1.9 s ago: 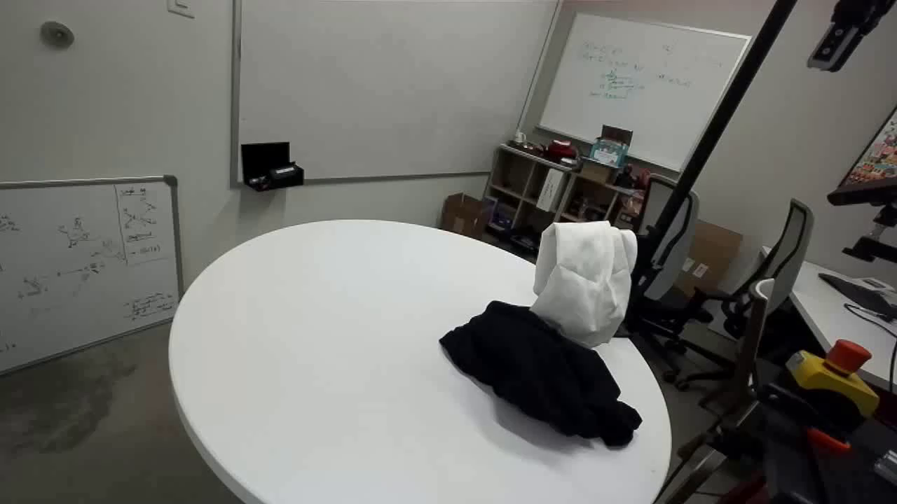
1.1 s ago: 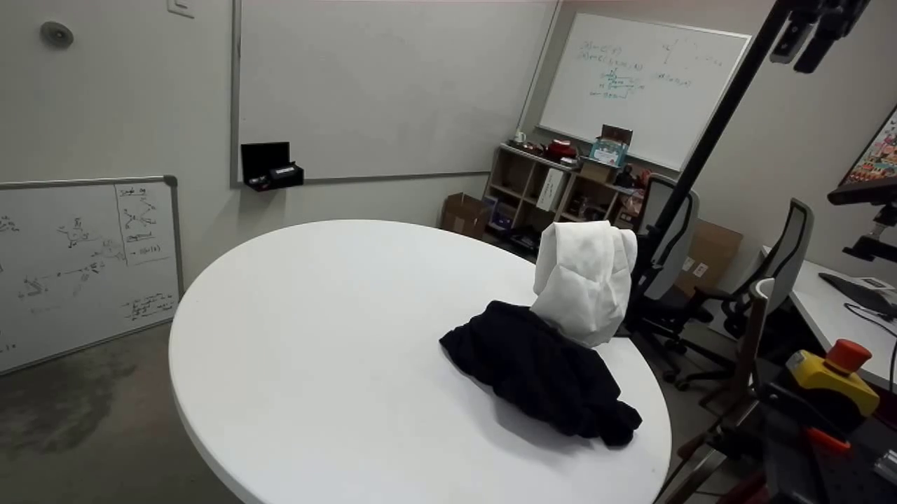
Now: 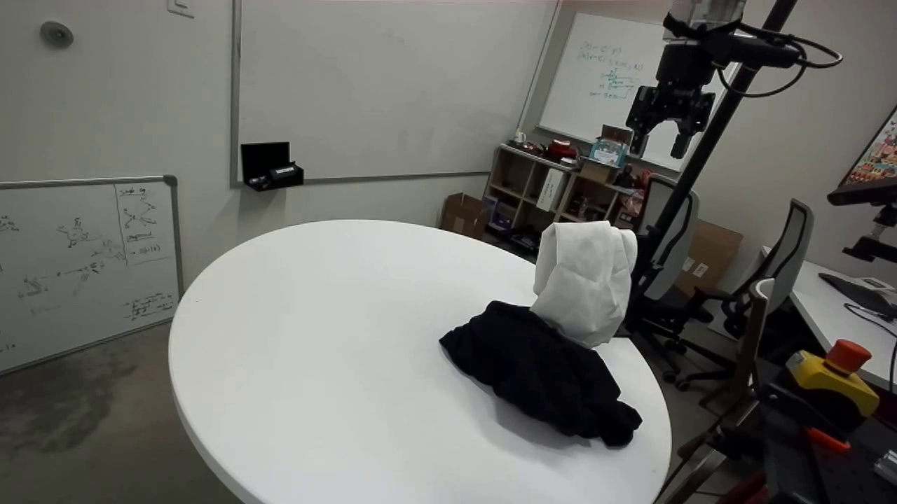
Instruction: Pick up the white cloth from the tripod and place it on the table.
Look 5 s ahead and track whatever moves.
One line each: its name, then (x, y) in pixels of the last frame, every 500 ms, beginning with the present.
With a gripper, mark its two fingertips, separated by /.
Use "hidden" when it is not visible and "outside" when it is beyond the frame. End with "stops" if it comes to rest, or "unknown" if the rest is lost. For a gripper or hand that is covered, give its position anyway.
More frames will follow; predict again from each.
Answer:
gripper: (675, 158)/(637, 159) (668, 177)/(626, 179) (677, 198)/(627, 195) (646, 217)/(600, 208) (620, 238)/(581, 228) (612, 244)/(591, 238) (612, 244)/(592, 238) (612, 244)/(592, 238) (612, 243)/(592, 237) (603, 216)/(572, 206) (598, 210)/(575, 202)

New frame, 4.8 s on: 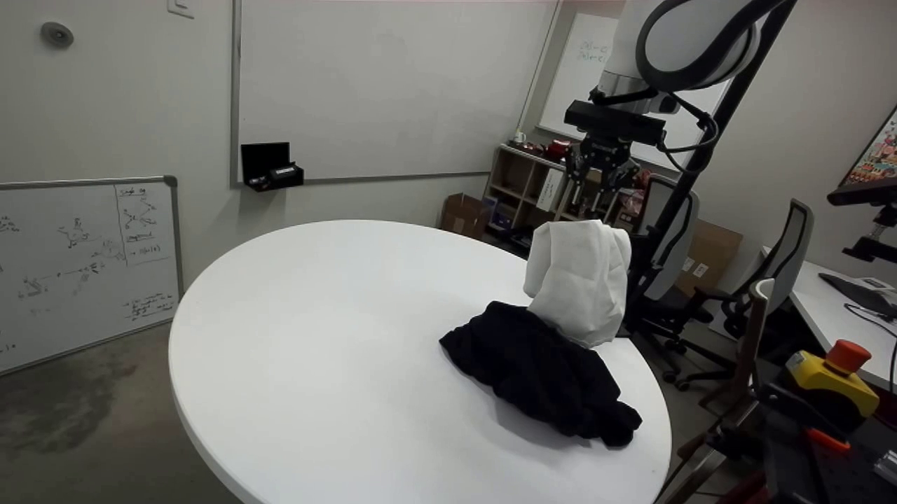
white cloth: (579, 279) (579, 279) (579, 279) (579, 279) (580, 279) (580, 279) (578, 240) (612, 206) (653, 221) (671, 287) (606, 309)
gripper: (593, 209)/(576, 202) (599, 213)/(582, 207) (596, 222)/(590, 220) (611, 229)/(580, 220) (600, 228)/(590, 225) (596, 226)/(594, 225) (599, 191)/(597, 190) (635, 122)/(633, 121) (678, 132)/(675, 131) (689, 182)/(687, 182) (618, 198)/(615, 197)

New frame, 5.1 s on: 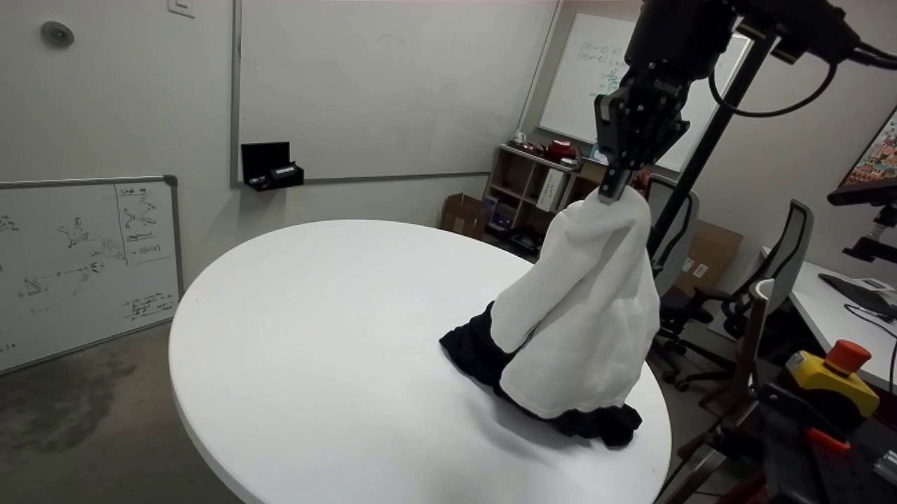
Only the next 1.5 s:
white cloth: (583, 312) (560, 339) (502, 429) (493, 442)
gripper: (608, 203)/(606, 203) (592, 219)/(588, 219) (599, 214)/(568, 209) (618, 195)/(568, 181)

